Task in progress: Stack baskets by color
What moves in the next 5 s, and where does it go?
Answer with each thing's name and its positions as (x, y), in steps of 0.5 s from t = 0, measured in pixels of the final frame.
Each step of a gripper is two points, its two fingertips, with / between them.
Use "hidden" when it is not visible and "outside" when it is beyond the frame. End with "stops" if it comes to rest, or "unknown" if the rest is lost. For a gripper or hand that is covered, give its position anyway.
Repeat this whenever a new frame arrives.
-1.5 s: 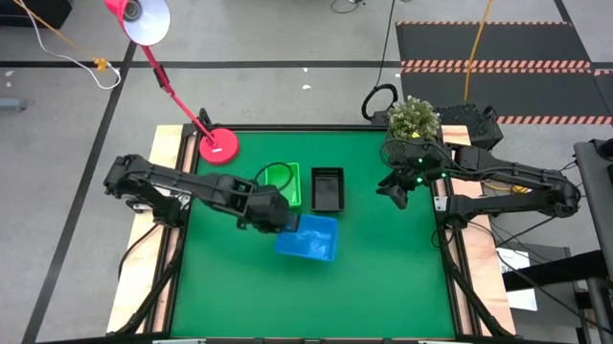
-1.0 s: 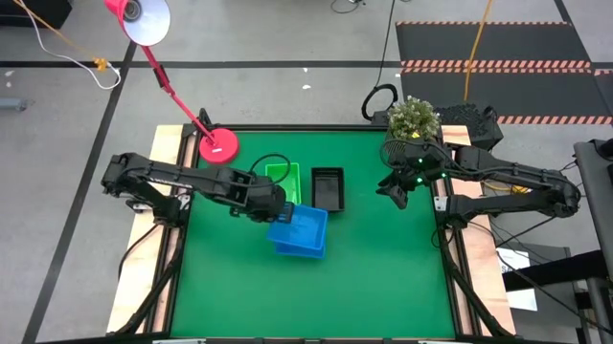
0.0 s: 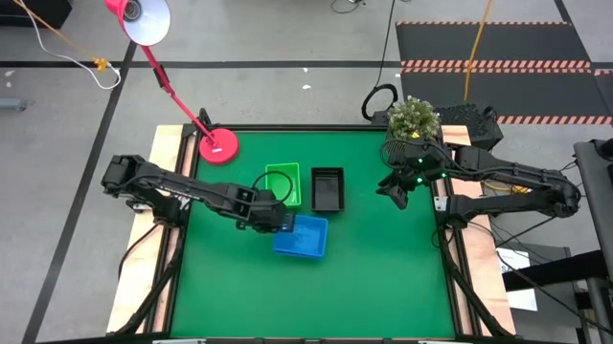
robot's left gripper: (279, 228)/(280, 228) (277, 226)/(281, 226) (279, 225)/(280, 225) (276, 222)/(287, 223) (263, 203)/(266, 207) (253, 188)/(253, 189) (261, 186)/(261, 187) (260, 185)/(260, 186) stops
robot's right gripper: (376, 191)/(378, 185) (376, 191)/(378, 185) (376, 191)/(378, 185) (376, 191)/(378, 185) (365, 180)/(365, 176) (370, 176)/(370, 176) (368, 172)/(368, 172) (368, 180)/(368, 180) (379, 191)/(379, 191) (387, 194)/(387, 194) (389, 193)/(389, 193)

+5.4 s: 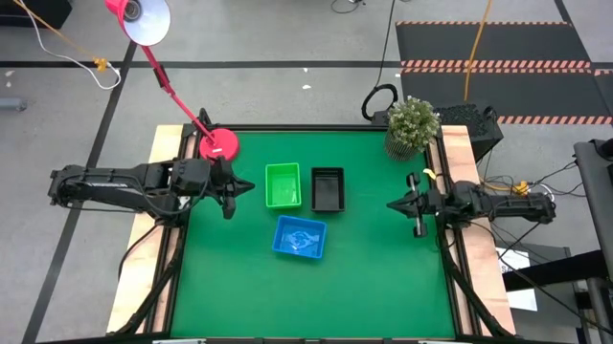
robot's left gripper: (255, 186)/(255, 186) (255, 186)/(255, 186) (245, 195)/(245, 196) (245, 207)/(245, 207) (241, 212)/(241, 212) stops

